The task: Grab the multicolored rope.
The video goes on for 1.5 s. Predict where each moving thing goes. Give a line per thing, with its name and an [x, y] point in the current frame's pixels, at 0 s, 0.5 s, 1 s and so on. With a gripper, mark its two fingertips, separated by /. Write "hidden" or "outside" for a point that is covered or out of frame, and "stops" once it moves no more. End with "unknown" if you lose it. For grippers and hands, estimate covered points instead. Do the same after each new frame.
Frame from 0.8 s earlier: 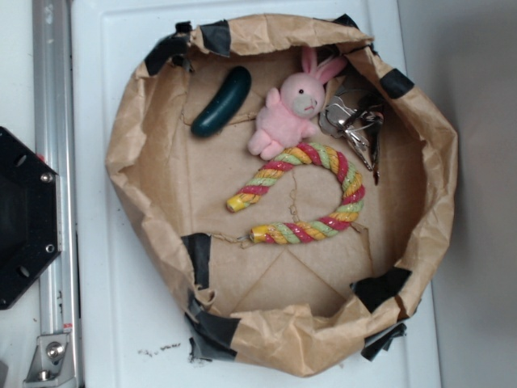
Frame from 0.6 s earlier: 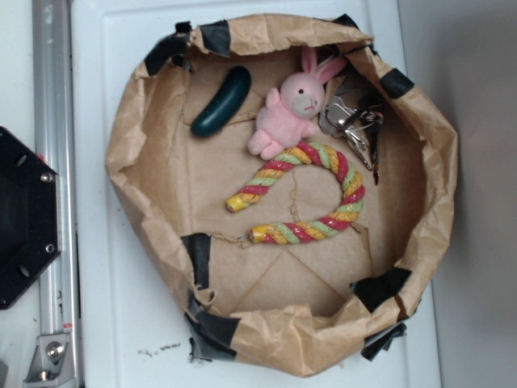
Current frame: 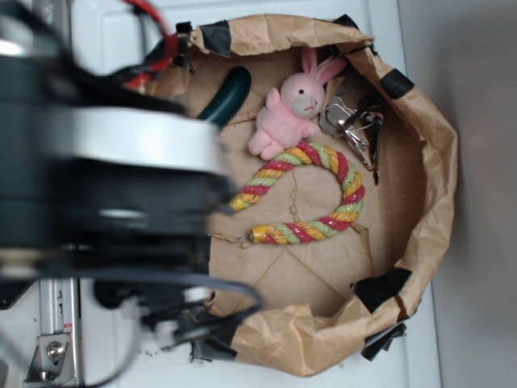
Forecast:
black robot gripper: [166, 141]/[162, 234] [287, 155]/[275, 231] [307, 155]/[293, 225] [298, 140]/[287, 207]

